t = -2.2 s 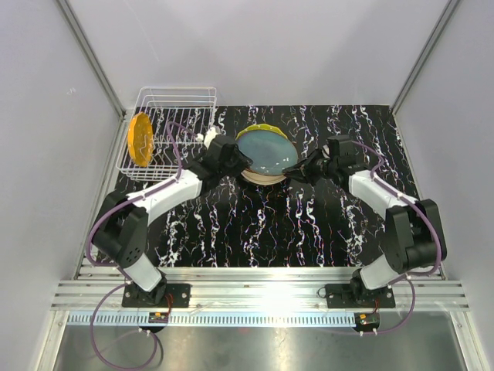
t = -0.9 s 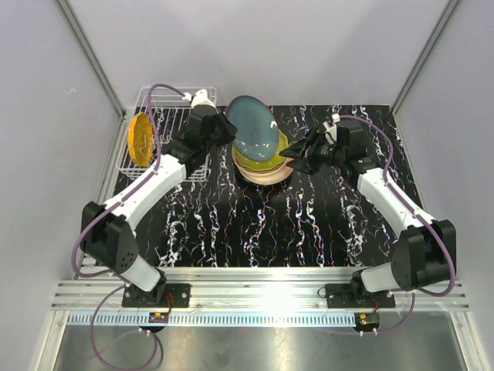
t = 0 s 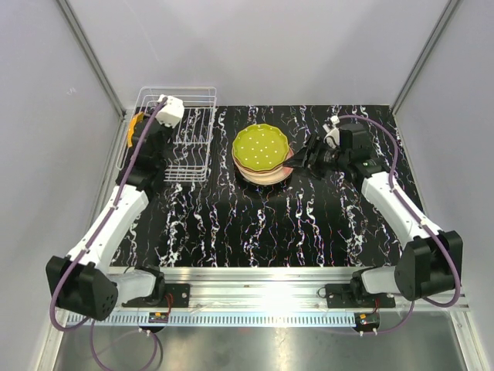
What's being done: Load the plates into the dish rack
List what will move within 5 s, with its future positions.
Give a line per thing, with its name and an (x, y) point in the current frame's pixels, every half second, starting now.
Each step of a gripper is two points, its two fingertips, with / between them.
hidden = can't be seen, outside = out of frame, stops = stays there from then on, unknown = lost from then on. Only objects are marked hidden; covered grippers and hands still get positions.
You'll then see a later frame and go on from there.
teal plate: hidden (157, 128) (151, 125) (148, 128) (150, 132) (149, 135) hidden (147, 138) stops
robot's left gripper: (148, 122)/(149, 122) (155, 114)/(157, 115) (152, 109)/(153, 109) (146, 112)/(148, 112) (148, 117)/(150, 118) (146, 122)/(150, 123) (128, 114)/(149, 118) (129, 110)/(157, 106) (179, 146)/(205, 147) stops
robot's right gripper: (285, 164)/(293, 171) (282, 168)/(290, 175) (282, 169)/(290, 175) (284, 170)/(292, 177) (284, 171)/(292, 178) (285, 172)/(293, 179) (286, 172)/(293, 179) (289, 164)/(297, 170) (293, 144)/(301, 149) (287, 140)/(295, 144) (287, 148)/(290, 149)

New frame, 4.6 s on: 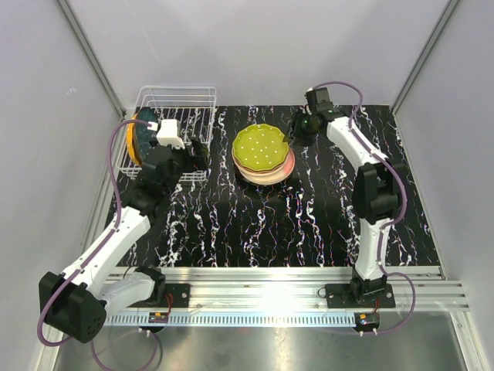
green dotted plate: (261, 148) (261, 147) (262, 148) (263, 148) (264, 148) (265, 146) (262, 150) (263, 153) (265, 155) (267, 156) (269, 158)
robot's left gripper: (180, 148)/(206, 148) (180, 149)/(206, 148) (179, 148)/(206, 147) (179, 148)/(206, 147) (179, 148)/(206, 147) (179, 148)/(206, 147) (187, 152)/(212, 151) (209, 166)/(231, 163) (227, 177)/(247, 170) (240, 186)/(259, 176) (245, 178)/(262, 165)
robot's right gripper: (285, 141)/(293, 144) (287, 148)/(289, 149) (288, 150)/(289, 151) (289, 152)/(294, 152) (291, 152)/(291, 152) (290, 145)/(290, 145) (285, 152)/(285, 152) (290, 159)/(290, 159) (289, 161)/(289, 161) (289, 165)/(289, 165) (287, 169)/(287, 169)

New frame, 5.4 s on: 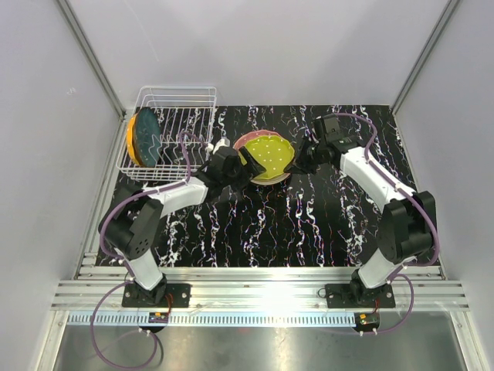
green dotted plate: (269, 157) (268, 155) (268, 157) (272, 163) (274, 167) (275, 171) (258, 152) (191, 134) (164, 126) hidden (151, 125)
robot's left gripper: (248, 181)/(264, 169) (252, 177)/(261, 170) (253, 171)/(256, 168) (250, 172)/(253, 170) (252, 171)/(255, 170) (253, 172)/(256, 171) (235, 150)/(239, 150) (161, 132)/(165, 131) (136, 118)/(140, 118) (133, 111)/(137, 111) (142, 108)/(145, 108)
robot's right gripper: (286, 170)/(286, 170) (286, 174)/(286, 174) (287, 171)/(287, 171) (287, 170)/(287, 170) (292, 176)/(292, 176) (293, 175)/(293, 175) (296, 171)/(296, 171) (296, 178)/(296, 178) stops

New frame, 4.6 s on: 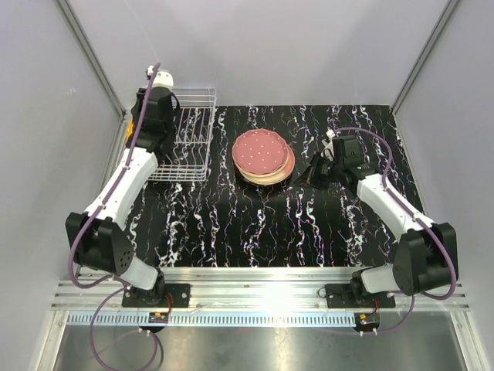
green dotted plate: hidden (151, 125) (151, 128) (151, 128) (152, 124) (158, 126) (163, 130) (169, 134) (173, 137) (176, 132) (175, 136)
robot's left gripper: (134, 110)/(138, 110) (143, 109)/(146, 110) (142, 111)/(144, 112) (144, 112)/(146, 113) (148, 105)/(149, 106) (154, 107)/(155, 108) (146, 113)/(147, 114) (147, 111)/(149, 112) (151, 115)/(152, 115) (148, 114)/(149, 114) (154, 115)/(158, 115)
robot's right gripper: (295, 183)/(295, 183) (297, 182)/(297, 182) (297, 184)/(297, 184) (294, 177)/(294, 177) (294, 177)/(294, 177) (293, 176)/(293, 176) (258, 165)/(260, 165) (209, 159)/(218, 154) (174, 171)/(190, 152) (173, 158)/(188, 142) (180, 159)/(182, 156)

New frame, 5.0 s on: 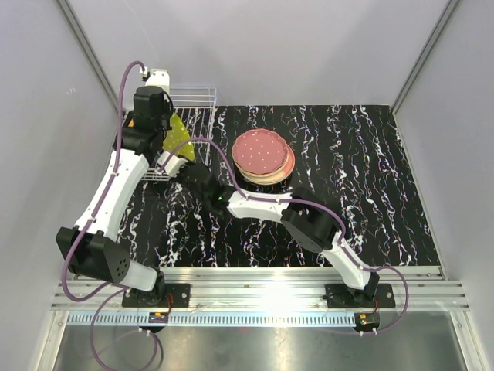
green dotted plate: (175, 137) (177, 139) (178, 132) (177, 133) (163, 130) (162, 128) (161, 133) hidden hidden hidden hidden
robot's left gripper: (152, 114)/(159, 115) (142, 113)/(167, 108) (163, 120)/(168, 118) (160, 124)/(166, 122) (146, 115)/(152, 113) (156, 109)/(162, 110) (153, 111)/(159, 112) (160, 104)/(165, 107) (147, 109)/(152, 111) (149, 119)/(154, 121) (151, 124)/(156, 126)
robot's right gripper: (180, 160)/(183, 157) (185, 165)/(187, 162) (183, 159)/(185, 156) (170, 159)/(189, 138) (191, 180)/(210, 154) (225, 188)/(245, 165) (239, 187)/(260, 167) (244, 187)/(264, 168) stops

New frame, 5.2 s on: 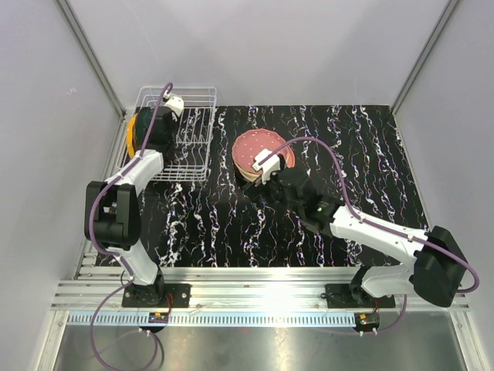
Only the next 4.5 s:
robot's left gripper: (151, 126)/(156, 128) (140, 122)/(154, 125) (137, 114)/(158, 115) (165, 128)/(190, 130) (185, 141)/(211, 147) (180, 142)/(209, 147) stops
robot's right gripper: (246, 190)/(266, 171) (247, 190)/(266, 172) (247, 188)/(268, 171) (268, 152)/(285, 150) (280, 148)/(291, 149) (284, 155)/(294, 156) (286, 152)/(290, 153) stops

